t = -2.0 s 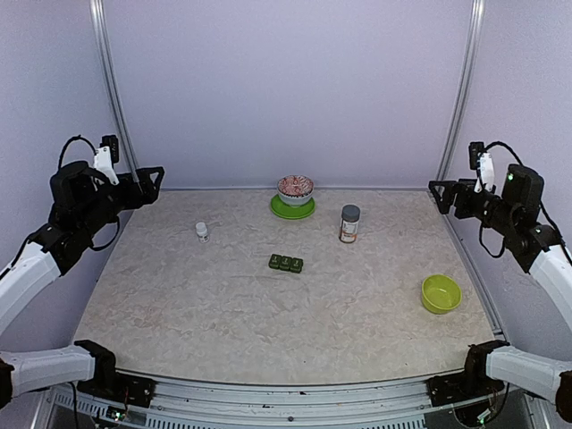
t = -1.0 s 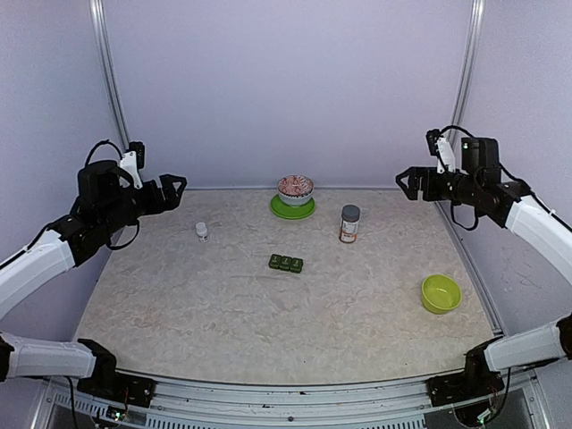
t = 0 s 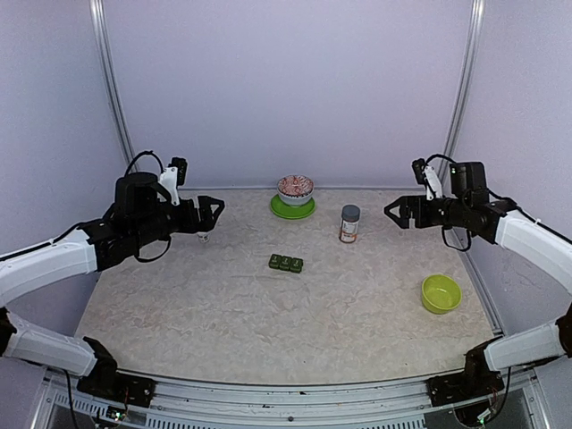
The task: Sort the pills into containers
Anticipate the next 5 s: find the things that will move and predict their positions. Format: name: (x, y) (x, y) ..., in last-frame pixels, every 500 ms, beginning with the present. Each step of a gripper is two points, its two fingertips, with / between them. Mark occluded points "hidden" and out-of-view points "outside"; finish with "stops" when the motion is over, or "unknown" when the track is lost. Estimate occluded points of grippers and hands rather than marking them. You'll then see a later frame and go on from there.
robot's left gripper: (192, 204)/(223, 204) (200, 216)/(231, 220) (205, 226)/(234, 232) (211, 236)/(239, 247) (227, 246)/(254, 262) (227, 249)/(254, 262) (222, 249)/(250, 259) stops
robot's right gripper: (385, 210)/(411, 208) (378, 218)/(403, 216) (358, 236)/(384, 228) (343, 252)/(368, 238) (329, 260)/(353, 242) (301, 267)/(323, 244) (284, 271)/(302, 246) (285, 278)/(299, 253) (283, 276)/(295, 252) (286, 272)/(296, 253) (285, 274)/(293, 257)

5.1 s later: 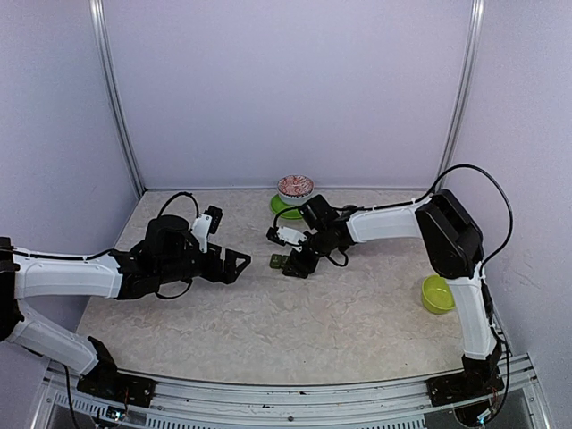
green pill organizer: (287, 263) (284, 264) (289, 265) (283, 254) (277, 261) (274, 262) (273, 263) (272, 264) (272, 265) (271, 264) (270, 260)
robot's left gripper: (221, 250)/(249, 259) (221, 251)/(248, 259) (221, 253)/(247, 255) (242, 264)/(259, 256) (253, 265)/(265, 255) (262, 265)/(270, 256) (268, 269)/(274, 263) (270, 269)/(275, 264) (273, 268)/(275, 265) (272, 268)/(274, 265) (269, 260)/(271, 257)
robot's right gripper: (285, 274)/(292, 258) (284, 273)/(289, 262) (288, 273)/(293, 262) (284, 265)/(289, 251) (278, 273)/(283, 258) (274, 275)/(280, 259) (273, 275)/(279, 259) (273, 276)/(278, 259) (273, 277)/(278, 260) (275, 286)/(286, 251) (286, 282)/(298, 246)

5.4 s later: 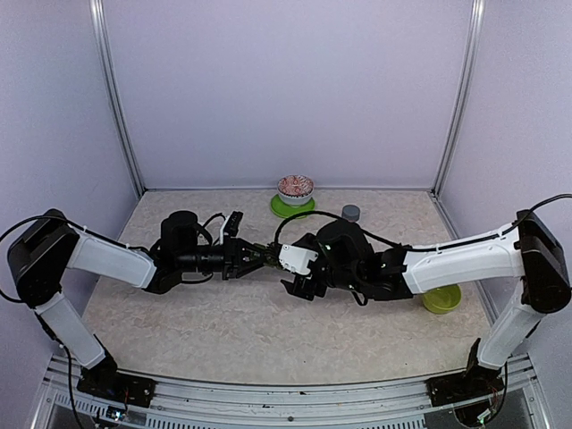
robot's right gripper: (283, 281)/(294, 247) (283, 276)/(292, 248) (281, 276)/(289, 250) (281, 277)/(287, 254) (281, 275)/(286, 256) (281, 274)/(285, 257) (274, 281)/(281, 255) (278, 280)/(284, 255) (281, 276)/(285, 259) (279, 281)/(286, 254) (281, 272)/(291, 241)

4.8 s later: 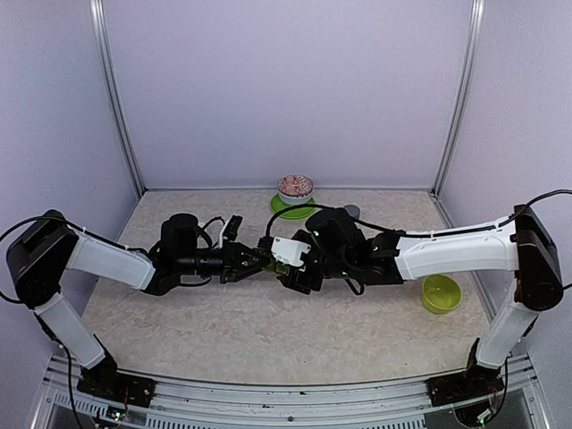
green pill organizer: (273, 263) (273, 260) (273, 263) (275, 264) (277, 266) (278, 269) (279, 271) (282, 277) (287, 285) (290, 288) (288, 290)
robot's left gripper: (266, 265)/(268, 261) (266, 263)/(269, 259) (266, 266)/(268, 262) (268, 268)/(270, 265) (269, 270)/(272, 267) (271, 271)/(273, 268) (271, 272)/(273, 269) (272, 285)/(275, 281) (281, 293)/(285, 289) (285, 290)/(290, 287) (283, 292)/(290, 287)
robot's right gripper: (280, 277)/(289, 246) (283, 269)/(294, 237) (287, 253)/(302, 220) (288, 248)/(305, 218) (291, 252)/(306, 222) (288, 260)/(301, 230) (296, 244)/(315, 211) (305, 223)/(333, 192) (309, 227)/(337, 197) stops

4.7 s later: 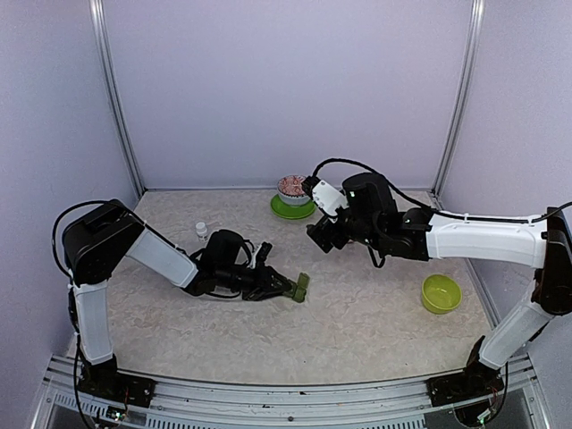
robot's left gripper: (285, 291)/(291, 288) (279, 290)/(288, 285) (267, 283)/(287, 273) (255, 272)/(277, 263) (223, 236)/(251, 231) (189, 211)/(220, 207) (175, 220)/(206, 216) (184, 226)/(212, 224) (190, 227)/(210, 225) (197, 228)/(206, 228) (202, 228)/(210, 228)
robot's right gripper: (310, 227)/(338, 197) (310, 226)/(338, 197) (310, 227)/(338, 197) (316, 223)/(346, 195) (321, 220)/(351, 194) (323, 220)/(354, 196) (323, 220)/(355, 197) (323, 225)/(355, 201) (323, 226)/(355, 202) (323, 228)/(353, 204) (321, 230)/(351, 206)

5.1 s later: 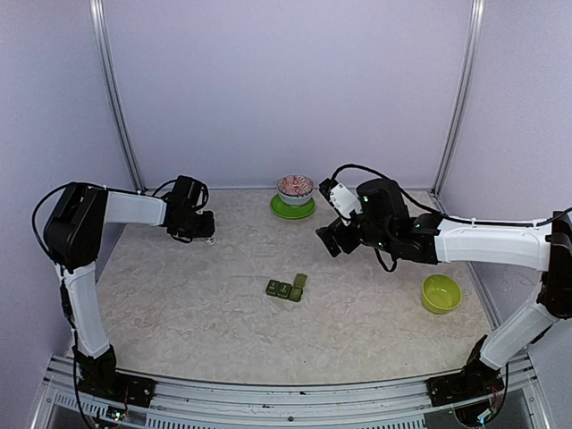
small white pill bottle: (207, 235) (246, 217) (284, 218) (302, 222) (309, 223) stops
robot's left gripper: (204, 230)/(213, 230) (244, 211)/(251, 210) (282, 208)/(286, 211) (302, 210)/(303, 213) (307, 214)/(309, 217) stops
robot's right gripper: (318, 232)/(348, 207) (311, 242)/(334, 212) (304, 250)/(319, 216) (306, 244)/(317, 212) (306, 238)/(313, 214) (306, 233)/(313, 215) (307, 229)/(312, 218) stops

